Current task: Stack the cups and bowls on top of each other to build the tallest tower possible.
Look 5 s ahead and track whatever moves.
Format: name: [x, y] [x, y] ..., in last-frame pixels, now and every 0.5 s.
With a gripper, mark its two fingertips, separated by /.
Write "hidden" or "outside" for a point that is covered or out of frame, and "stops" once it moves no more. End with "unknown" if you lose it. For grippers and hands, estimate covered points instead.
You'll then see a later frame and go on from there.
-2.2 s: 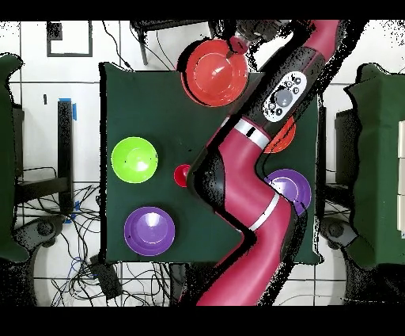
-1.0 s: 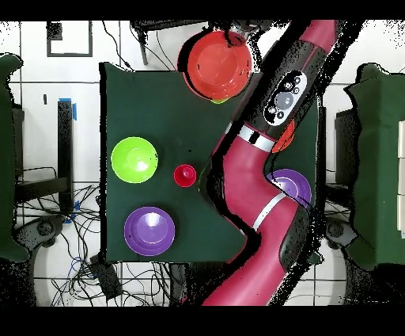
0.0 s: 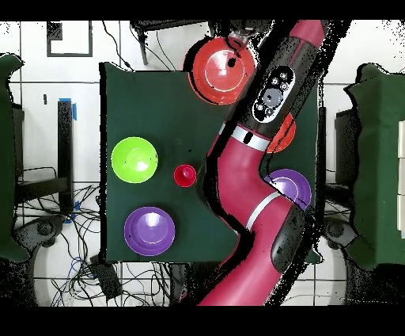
large red bowl: [222, 71] [223, 84] [219, 96] [205, 97] [196, 96] [196, 92] [202, 84] [207, 77] [208, 76] [209, 78] [213, 81]
gripper: [237, 51]/[237, 51] [239, 68]/[239, 68] [238, 82]/[238, 82] [223, 84]/[223, 84] [214, 84]/[214, 84] [211, 81]/[211, 81] [218, 68]/[218, 68] [222, 59]/[222, 59] [222, 59]/[222, 59] [223, 61]/[223, 61] [228, 65]/[228, 65]

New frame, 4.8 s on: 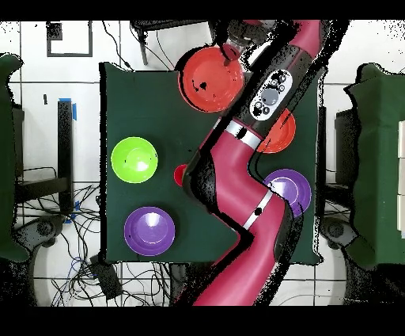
large red bowl: [211, 80] [216, 82] [220, 82] [221, 84] [214, 89] [209, 93] [209, 94] [207, 92] [202, 88] [198, 83] [197, 78]
gripper: [226, 63]/[226, 63] [230, 66]/[230, 66] [235, 67]/[235, 67] [236, 68]/[236, 68] [229, 74]/[229, 74] [225, 78]/[225, 78] [224, 79]/[224, 79] [222, 79]/[222, 79] [218, 73]/[218, 73] [214, 67]/[214, 67] [213, 60]/[213, 60]

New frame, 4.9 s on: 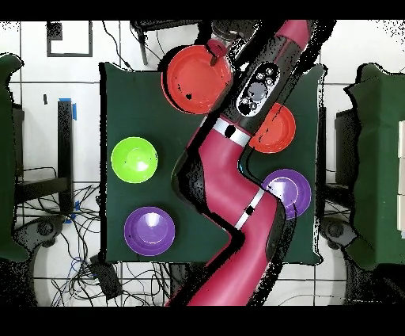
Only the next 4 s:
large red bowl: [196, 80] [202, 69] [206, 65] [211, 71] [215, 78] [214, 80] stops
gripper: [212, 63]/[212, 63] [217, 49]/[217, 49] [220, 44]/[220, 44] [226, 51]/[226, 51] [226, 61]/[226, 61] [225, 63]/[225, 63] stops

